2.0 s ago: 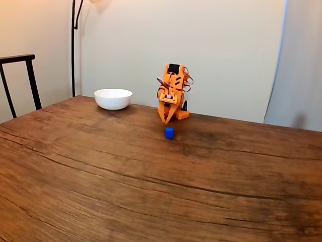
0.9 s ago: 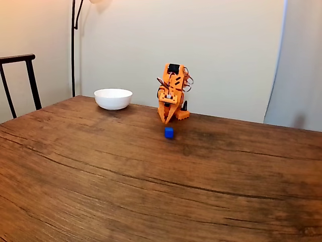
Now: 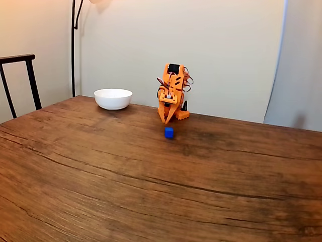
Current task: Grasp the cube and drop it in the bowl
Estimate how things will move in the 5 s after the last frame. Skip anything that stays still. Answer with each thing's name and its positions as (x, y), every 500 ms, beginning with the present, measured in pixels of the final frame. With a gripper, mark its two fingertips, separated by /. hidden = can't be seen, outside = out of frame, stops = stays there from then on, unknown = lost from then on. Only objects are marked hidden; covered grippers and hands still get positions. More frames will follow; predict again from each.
gripper: (165, 120)/(165, 120) (165, 120)/(165, 120) (165, 120)/(165, 120) (165, 120)/(165, 120) (165, 120)/(165, 120) (166, 120)/(166, 120) (174, 122)/(174, 122) (178, 122)/(178, 122) (173, 108)/(170, 108) (171, 98)/(167, 98) (170, 110)/(157, 109)

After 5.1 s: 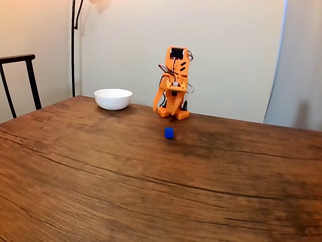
blue cube: (169, 133) (169, 133) (169, 133) (169, 133) (169, 133) (169, 133) (169, 133) (169, 133) (170, 133) (172, 132) (172, 126)
gripper: (172, 111)/(157, 111) (177, 123)/(156, 122) (176, 125)/(153, 123) (177, 129)/(153, 127) (177, 129)/(153, 127) (178, 131)/(154, 129) (179, 140)/(155, 137) (178, 140)/(161, 138) (177, 140)/(161, 138) (177, 140)/(171, 139) (178, 133)/(172, 132)

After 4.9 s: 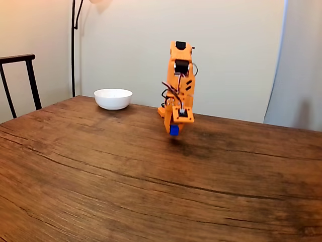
blue cube: (174, 130) (163, 108) (149, 99) (135, 89) (124, 82) hidden hidden hidden hidden hidden hidden
gripper: (179, 137)/(173, 136) (165, 112)/(159, 112) (148, 86)/(145, 86) (125, 71)/(128, 73) (115, 77)/(119, 80) (105, 88)/(109, 90) (103, 85)/(111, 89) (106, 79)/(109, 80) (129, 71)/(129, 71) (158, 78)/(158, 78) (175, 98)/(175, 98)

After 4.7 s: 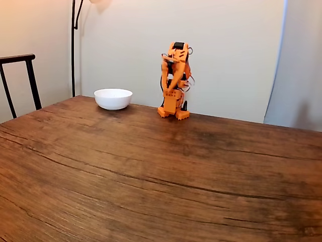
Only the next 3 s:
gripper: (166, 84)/(166, 84) (175, 111)/(175, 111) (173, 121)/(173, 121) stops

